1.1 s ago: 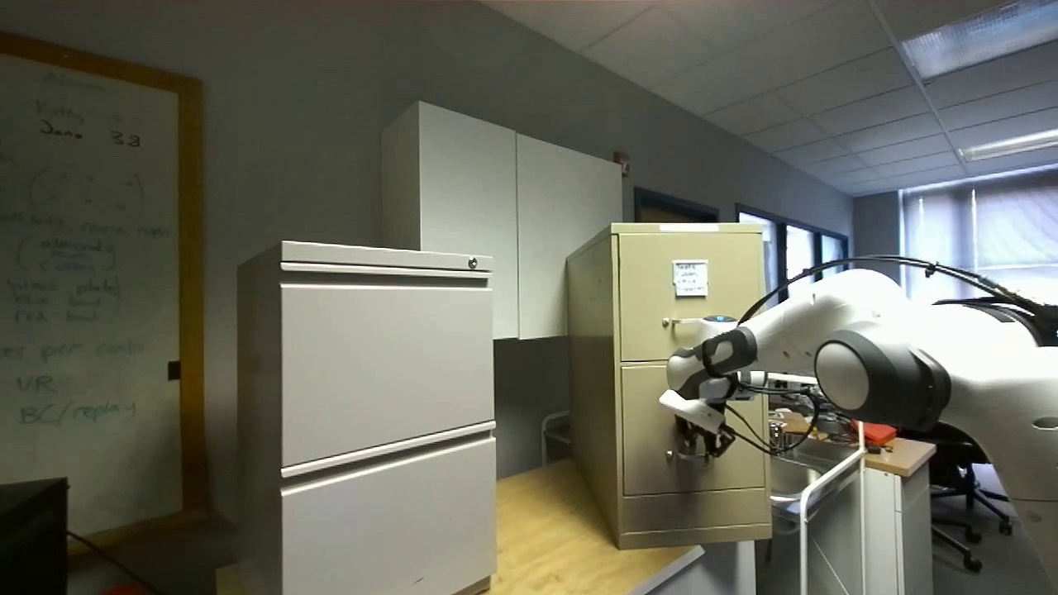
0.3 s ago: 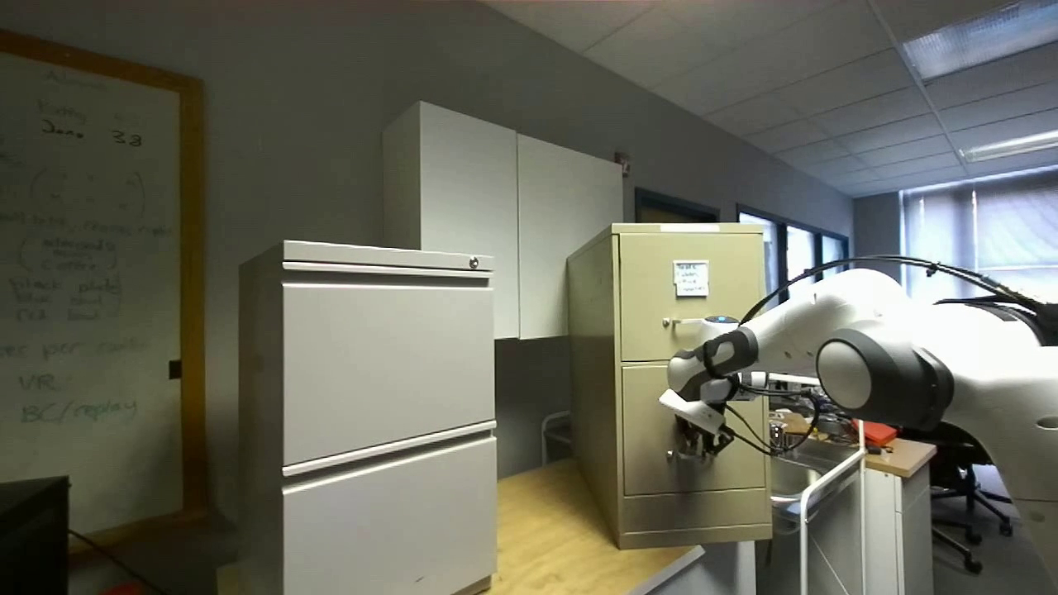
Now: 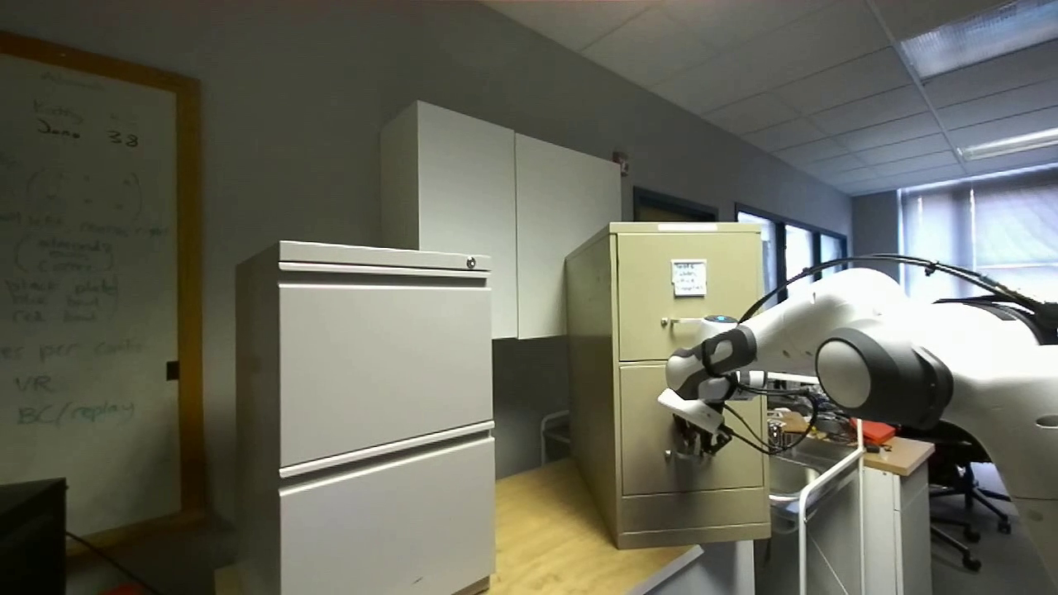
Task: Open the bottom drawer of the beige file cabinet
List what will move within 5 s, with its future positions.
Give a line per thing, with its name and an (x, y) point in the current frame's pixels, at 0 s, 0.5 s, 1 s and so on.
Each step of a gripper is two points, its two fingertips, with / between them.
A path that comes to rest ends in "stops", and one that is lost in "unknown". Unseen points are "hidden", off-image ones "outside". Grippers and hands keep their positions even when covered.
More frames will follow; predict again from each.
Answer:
beige file cabinet drawer: (693, 428) (693, 428) (693, 428) (693, 428) (694, 429) (699, 434) (705, 440) (712, 447) (722, 456) (729, 462) (735, 468)
gripper: (701, 461)/(691, 455) (700, 462)/(691, 456) (697, 464)/(688, 457) (696, 465)/(688, 456) (694, 466)/(687, 457) (695, 468)/(689, 458) (704, 478)/(699, 467) (721, 495)/(716, 483) (735, 510)/(731, 496) (743, 517)/(738, 503) (752, 527)/(748, 512)

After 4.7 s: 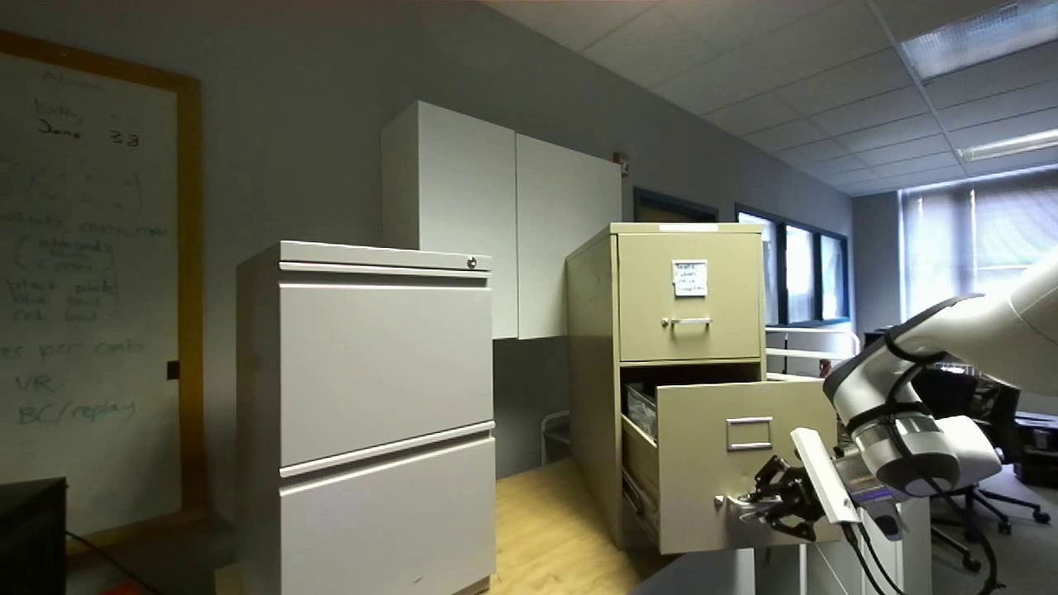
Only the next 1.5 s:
gripper: (746, 520)/(741, 506) (755, 529)/(750, 514) (751, 528)/(747, 513) (716, 582)/(709, 564)

